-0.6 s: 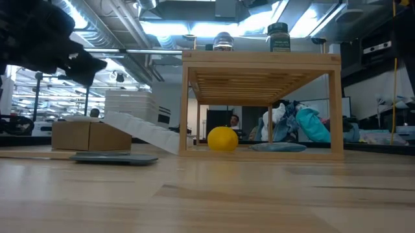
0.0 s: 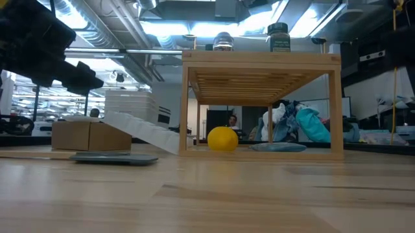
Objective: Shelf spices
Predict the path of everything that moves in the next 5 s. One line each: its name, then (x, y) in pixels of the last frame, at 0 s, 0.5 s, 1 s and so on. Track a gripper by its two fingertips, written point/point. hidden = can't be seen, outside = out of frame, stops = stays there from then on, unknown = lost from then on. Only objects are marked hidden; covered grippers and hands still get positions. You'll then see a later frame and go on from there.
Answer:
robot's left gripper: (101, 86)/(79, 77) (101, 86)/(79, 77) (101, 87)/(80, 76) (101, 85)/(80, 73) (101, 54)/(79, 38) (105, 51)/(87, 36) (107, 52)/(90, 38) stops
robot's right gripper: (392, 42)/(391, 42) (391, 51)/(389, 52) (391, 51)/(389, 52) (391, 51)/(389, 52) (394, 22)/(393, 22) (350, 46)/(350, 46) (344, 49)/(344, 49) stops

